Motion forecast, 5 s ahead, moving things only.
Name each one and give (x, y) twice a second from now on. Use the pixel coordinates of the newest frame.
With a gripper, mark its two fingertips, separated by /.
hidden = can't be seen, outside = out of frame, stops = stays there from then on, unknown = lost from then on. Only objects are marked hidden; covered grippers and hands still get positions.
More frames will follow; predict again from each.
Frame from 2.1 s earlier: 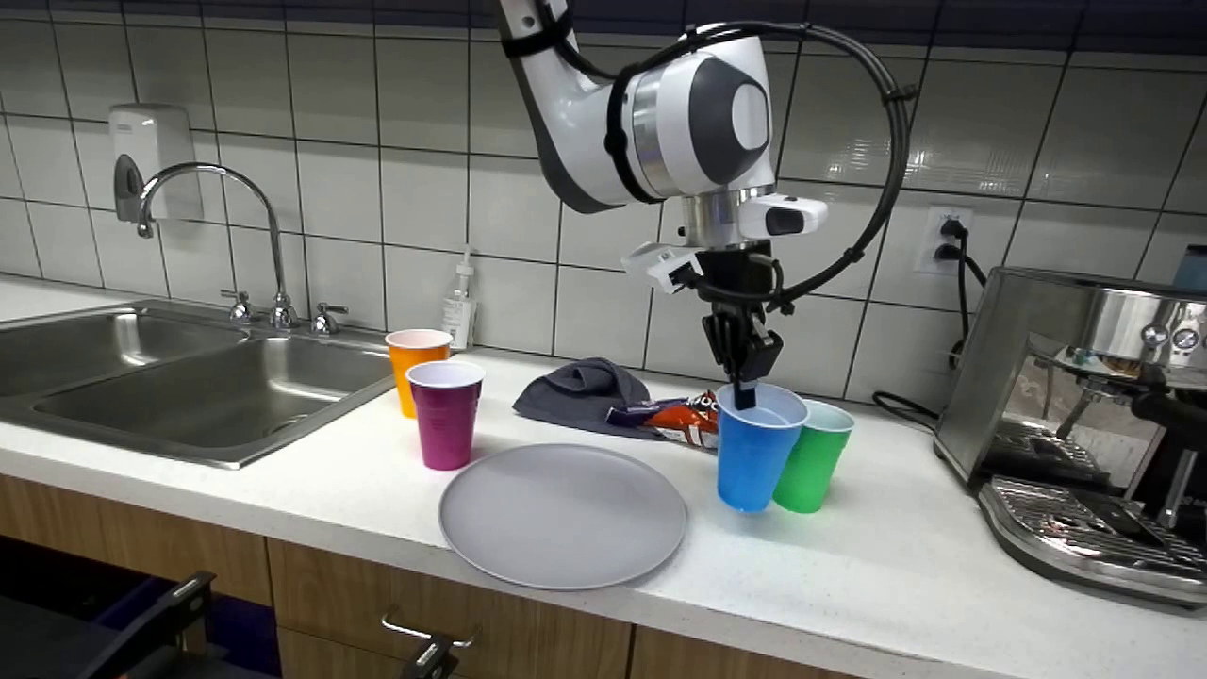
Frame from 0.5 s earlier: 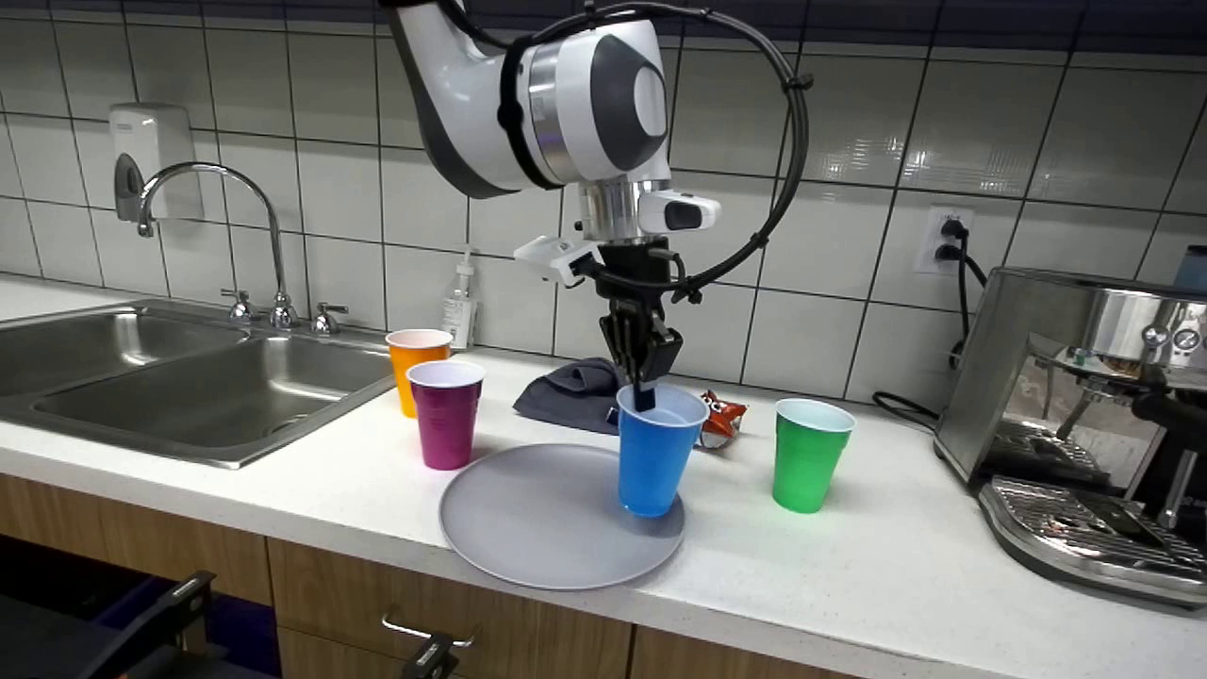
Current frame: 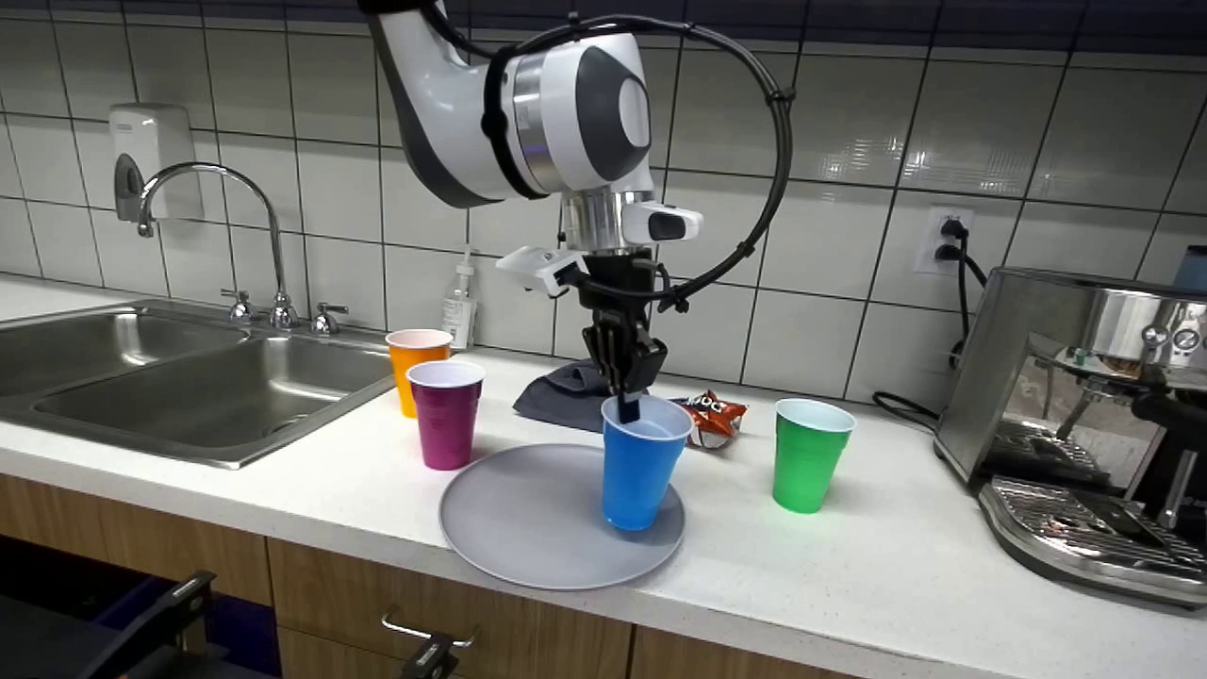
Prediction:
gripper: (629, 421)/(626, 419) (640, 425)/(611, 411) (653, 393)/(607, 371) (679, 380)/(632, 358) (711, 373)/(664, 352) (740, 377)/(694, 357) (760, 383)/(717, 363) (781, 387)/(739, 369) (801, 398)/(758, 380) (803, 410)/(761, 392) (801, 420)/(772, 406)

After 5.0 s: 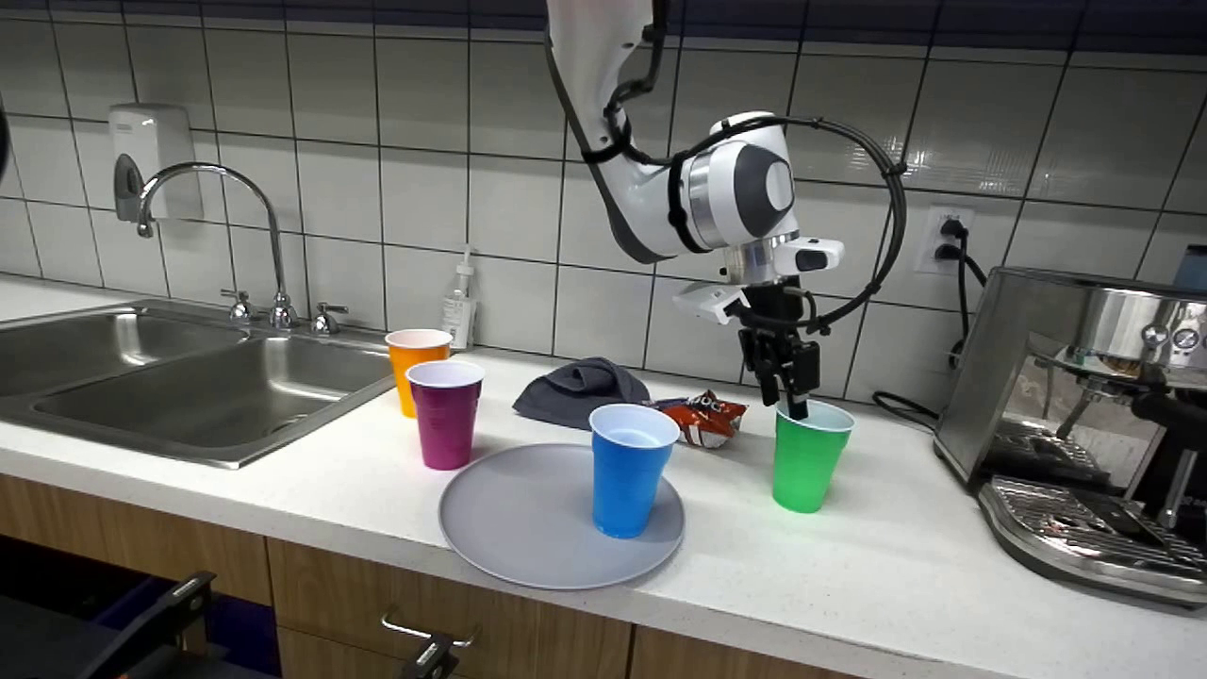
green plastic cup: (809, 453) (809, 453) (814, 446) (805, 425) (773, 406) (738, 388) (698, 384) (657, 381) (623, 384) (592, 387) (569, 402)
gripper: (801, 420)/(772, 406) (799, 419)/(794, 417) (808, 413)/(806, 412) (799, 389)/(797, 388) (772, 366)/(770, 365) (732, 353)/(729, 352) (691, 348)/(689, 348) (646, 347)/(644, 347) (610, 349)/(608, 349) (577, 352)/(575, 351) (552, 366)/(550, 365)

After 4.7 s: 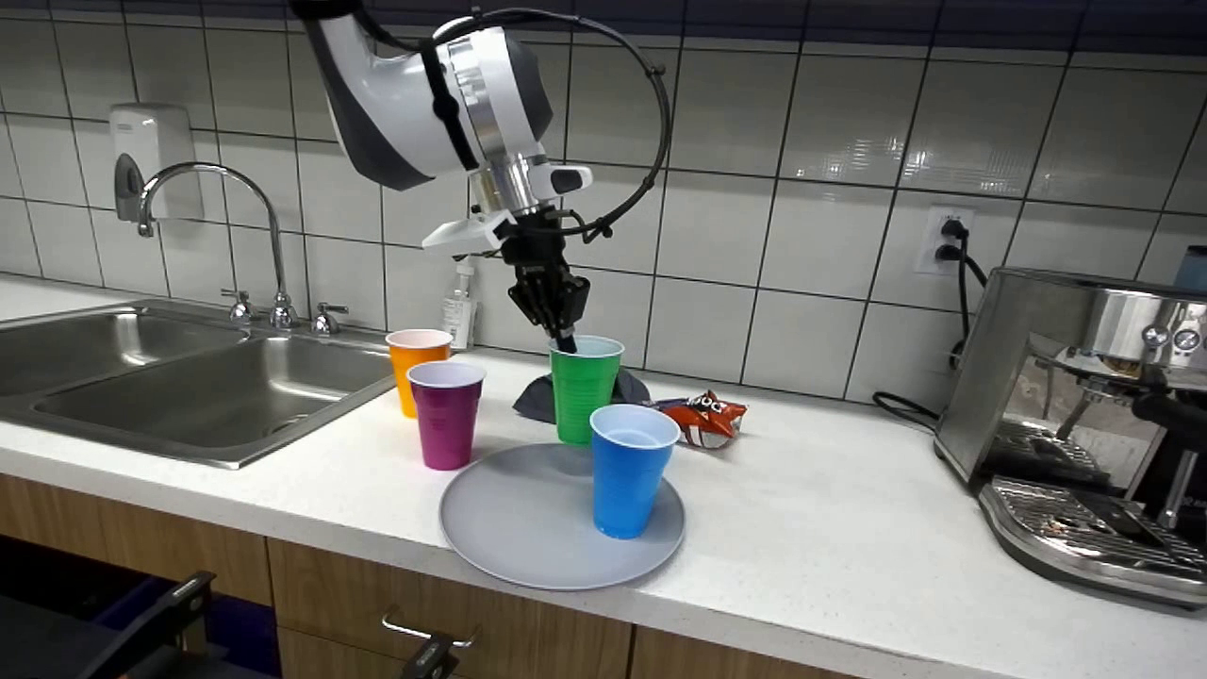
green plastic cup: (583, 389) (562, 408) (555, 417) (556, 419) (555, 425) stops
gripper: (569, 354)/(566, 354) (546, 371)/(544, 371) (540, 379)/(538, 379) (543, 381)/(540, 381) (542, 386)/(540, 386) (544, 388)/(541, 388) (557, 384)/(527, 380) (562, 361)/(518, 354) (549, 346)/(505, 338) (525, 346)/(477, 338) (511, 356)/(460, 348)

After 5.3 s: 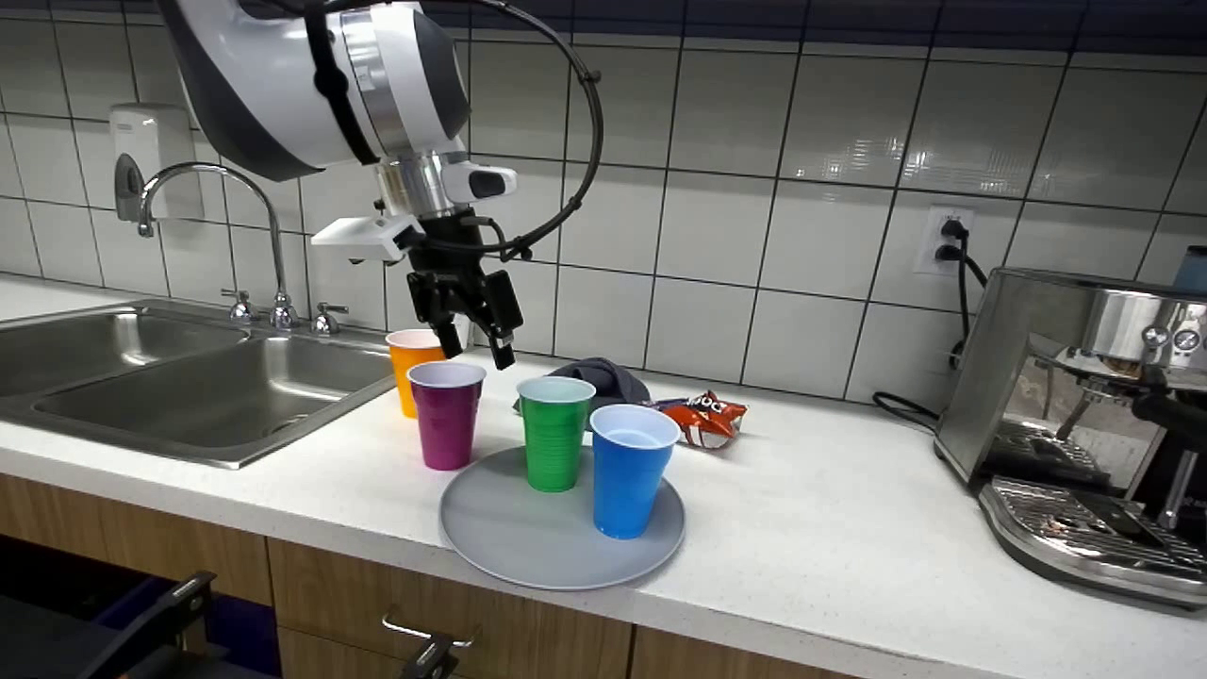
purple plastic cup: (445, 413) (445, 413) (445, 413) (445, 413) (445, 413) (438, 418) (440, 417) (448, 410) (456, 401) (465, 397) (474, 405)
gripper: (505, 364)/(454, 356) (492, 370)/(440, 363) (487, 385)/(435, 378) (482, 404)/(432, 394) (477, 414)/(437, 404) (465, 415)/(453, 411) (463, 402)/(460, 401) (464, 394)/(462, 393) (477, 378)/(474, 377) (495, 378)/(491, 377) (504, 388)/(500, 388)

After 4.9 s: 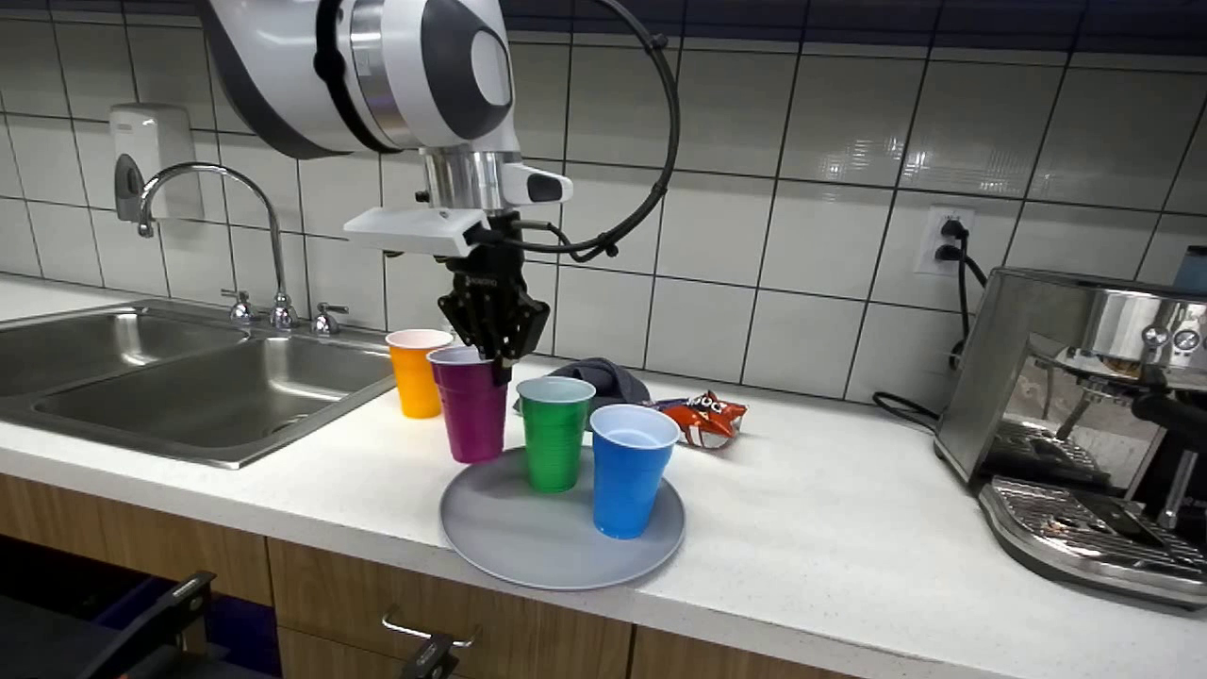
purple plastic cup: (471, 402) (480, 414) (495, 422) (504, 430) (503, 438) (503, 444) (509, 449) (519, 455) (529, 461) (537, 463) (542, 466)
gripper: (503, 384)/(500, 383) (512, 397)/(508, 396) (529, 403)/(525, 402) (539, 408)/(534, 408) (538, 414)/(534, 413) (539, 422)/(535, 421) (546, 428)/(542, 427) (554, 436)/(550, 435) (564, 440)/(560, 439) (574, 443)/(569, 442) (578, 446)/(574, 445)

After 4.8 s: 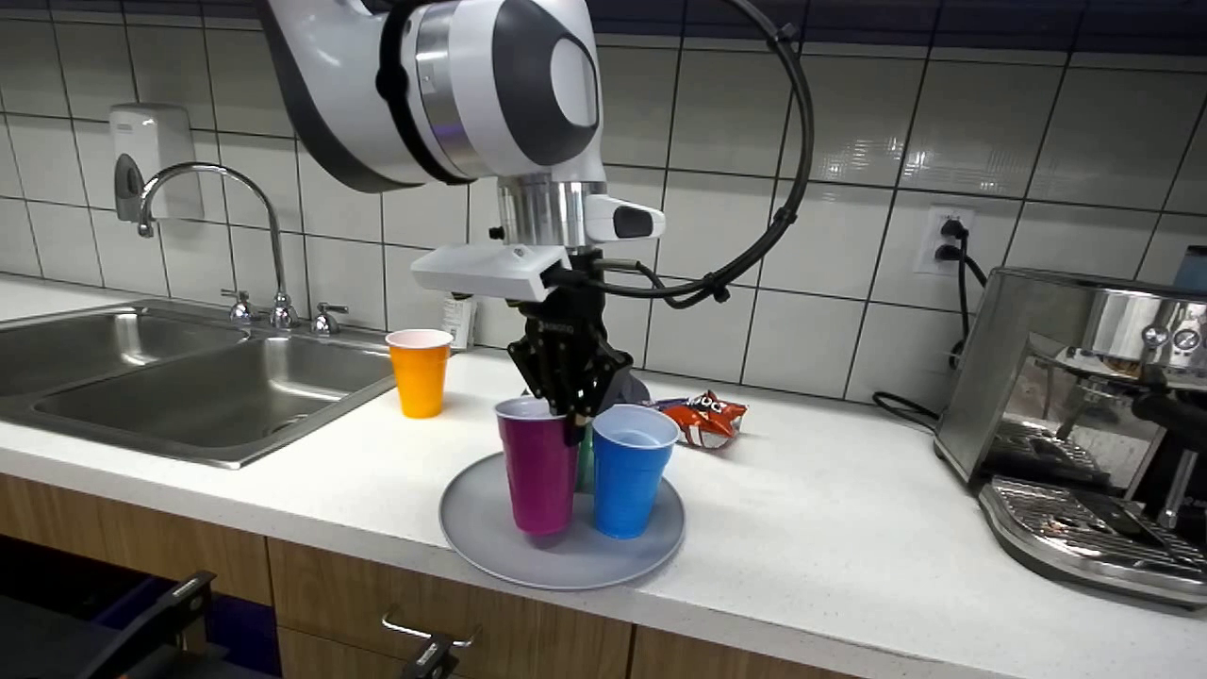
gripper: (575, 444)/(571, 443) (584, 450)/(580, 448) (587, 456)/(578, 453) (608, 458)/(557, 443) (619, 453)/(547, 432) (619, 450)/(548, 428) (619, 432)/(550, 409) (611, 397)/(542, 379) (578, 372)/(510, 359) (540, 358)/(473, 349) (501, 353)/(436, 343)

